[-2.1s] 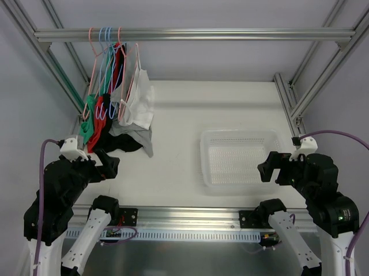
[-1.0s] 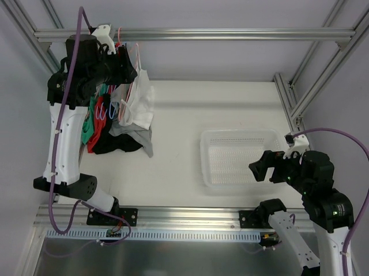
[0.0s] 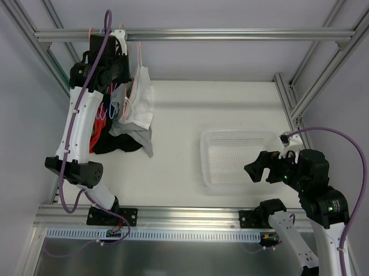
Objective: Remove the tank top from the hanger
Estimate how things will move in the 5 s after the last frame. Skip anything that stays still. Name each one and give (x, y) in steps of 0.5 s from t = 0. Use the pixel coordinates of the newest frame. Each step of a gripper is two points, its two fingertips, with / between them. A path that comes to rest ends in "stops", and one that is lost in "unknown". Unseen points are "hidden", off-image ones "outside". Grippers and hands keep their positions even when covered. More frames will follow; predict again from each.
white tank top: (140, 98) (144, 94) (158, 124) (163, 154) (164, 154) (167, 152) (169, 150) (168, 158) (168, 170) stops
pink hanger: (130, 72) (137, 67) (155, 120) (155, 154) (155, 155) (155, 156) (153, 141) (145, 110) (137, 95) (138, 112) (145, 72)
robot's left gripper: (130, 76)/(130, 76) (135, 74)/(136, 74) (152, 138)/(152, 138) (148, 164)/(148, 164) (148, 165)/(148, 165) (148, 165)/(149, 166) (143, 161)/(144, 161) (160, 105)/(161, 106) (136, 120)/(137, 121) (139, 109)/(139, 109) (143, 76)/(143, 76)
robot's right gripper: (246, 166)/(265, 163) (245, 166)/(264, 163) (223, 147)/(235, 140) (187, 135)/(194, 130) (185, 130)/(190, 127) (194, 121)/(194, 121) (204, 109)/(204, 109) (180, 151)/(180, 151) (178, 169)/(190, 158) stops

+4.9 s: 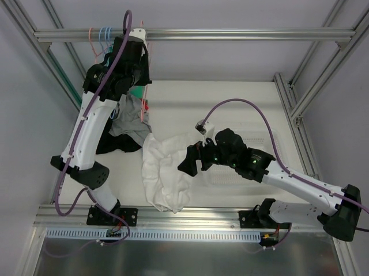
white tank top: (168, 170) (168, 170) (168, 170) (169, 172) (179, 158) (216, 137) (253, 164) stops
blue hanger: (116, 76) (116, 76) (116, 76) (116, 76) (116, 76) (116, 76) (116, 76) (116, 76) (116, 76) (116, 76) (124, 75)
robot's left gripper: (145, 75)/(146, 75) (145, 80)/(146, 80) (122, 92)/(147, 92) (92, 130)/(117, 127) (97, 152)/(120, 148) (101, 147)/(123, 146) (97, 114)/(122, 113) (102, 92)/(128, 92) (110, 75)/(124, 76) (110, 76)/(122, 76) (122, 78)/(122, 78)
robot's right gripper: (178, 167)/(192, 157) (177, 168)/(190, 157) (160, 176)/(174, 164) (159, 168)/(167, 162) (172, 152)/(172, 152) (228, 111)/(228, 111) (256, 146)/(259, 146) (249, 135)/(272, 136) (244, 142)/(266, 141) (240, 145)/(260, 142) (238, 146)/(258, 143)

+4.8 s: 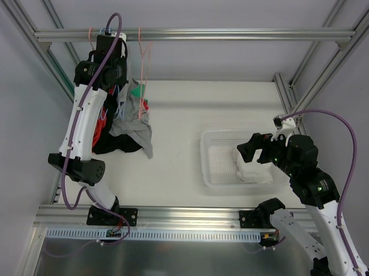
gray tank top: (133, 115) (134, 114) (133, 113) (131, 116) (133, 144) (136, 156) (140, 158) (150, 158) (167, 157) (166, 168) (167, 172)
blue hanger: (121, 75) (130, 74) (122, 77) (118, 99) (129, 157) (137, 178) (142, 178) (144, 153) (141, 88) (120, 58) (133, 84)
robot's left gripper: (118, 78)/(121, 78) (130, 78)/(131, 78) (129, 74)/(129, 74) (118, 102)/(119, 102) (124, 163)/(124, 163) (141, 187)/(141, 187) (144, 184)/(144, 184) (146, 179)/(146, 179) (140, 120)/(140, 121) (132, 91)/(132, 91) (133, 119)/(134, 119)
robot's right gripper: (239, 146)/(258, 143) (237, 146)/(256, 143) (235, 146)/(254, 142) (233, 147)/(251, 143) (221, 152)/(232, 142) (180, 167)/(190, 158) (172, 152)/(172, 152) (208, 124)/(208, 124) (218, 121)/(218, 121) (181, 159)/(181, 159) (172, 171)/(188, 159)

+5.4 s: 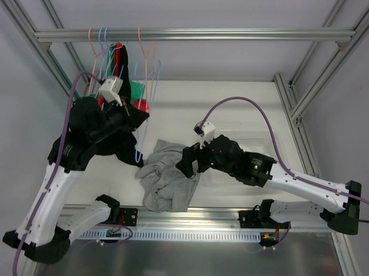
gray tank top: (169, 177) (169, 177) (169, 177) (169, 177) (168, 177) (169, 169) (205, 139) (226, 151) (239, 161) stops
blue hanger: (144, 108) (157, 78) (157, 73) stops
robot's left gripper: (149, 113)/(149, 113) (160, 72)/(161, 72) (159, 76)/(160, 76) (126, 80)/(150, 77) (93, 134)/(117, 132) (94, 152)/(116, 149) (94, 152)/(117, 150) (95, 152)/(118, 150) (92, 148)/(115, 145) (91, 112)/(118, 108) (91, 80)/(117, 76)
robot's right gripper: (177, 165)/(193, 154) (179, 166)/(196, 156) (178, 171)/(194, 160) (165, 180)/(179, 165) (159, 185)/(171, 171) (168, 173)/(169, 172) (224, 123)/(225, 123) (245, 146)/(246, 146) (234, 155)/(243, 156) (240, 138)/(260, 137) (232, 151)/(249, 145)

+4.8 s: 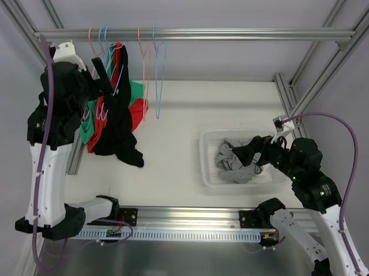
black tank top: (118, 120) (118, 120) (120, 120) (122, 119) (124, 126) (131, 152) (141, 174) (143, 175) (149, 171) (165, 162) (182, 158)
blue hanger: (111, 76) (111, 76) (117, 76) (120, 73) (119, 97) (128, 157) (146, 183) (148, 184) (148, 178) (154, 157) (170, 145)
robot's left gripper: (81, 84)/(109, 78) (100, 75)/(119, 74) (116, 75)/(117, 75) (119, 70)/(120, 70) (115, 96)/(115, 96) (127, 164)/(127, 164) (142, 187)/(142, 187) (142, 186)/(143, 186) (143, 186)/(144, 186) (141, 152)/(141, 153) (155, 153)/(155, 153)
robot's right gripper: (234, 148)/(251, 143) (230, 155)/(246, 149) (228, 156)/(243, 150) (227, 156)/(241, 150) (226, 156)/(239, 149) (214, 159)/(224, 150) (180, 167)/(188, 160) (179, 156)/(179, 156) (203, 132)/(203, 132) (208, 127)/(208, 127) (230, 113)/(230, 113)

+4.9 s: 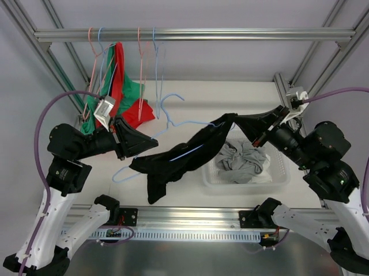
pink hanger: (142, 75) (143, 75) (146, 75) (144, 75) (147, 75) (144, 75) (146, 75) (144, 75) (162, 75) stops
black tank top: (183, 156) (178, 163) (170, 162) (163, 166) (165, 181) stops
blue hanger: (174, 141) (157, 156) (133, 129) (134, 67) (133, 72) (100, 116) (122, 95) (139, 74) (156, 75) (158, 75) (161, 75)
robot's left gripper: (158, 142)/(158, 142) (139, 173)/(139, 173) (114, 154)/(114, 154) (122, 87)/(122, 88) (127, 103)/(127, 103) (100, 141)/(101, 141) (125, 95)/(125, 95) (140, 70)/(140, 70) (158, 73)/(158, 73) (142, 80)/(159, 78) (83, 121)/(105, 116)
robot's right gripper: (234, 116)/(234, 116) (216, 116)/(216, 116) (194, 110)/(194, 110) (168, 154)/(168, 154) (174, 172)/(174, 172) (174, 177)/(190, 164) (182, 171)/(199, 158) (186, 173)/(202, 160) (187, 175)/(203, 162) (162, 180)/(176, 165) (157, 187)/(169, 172)

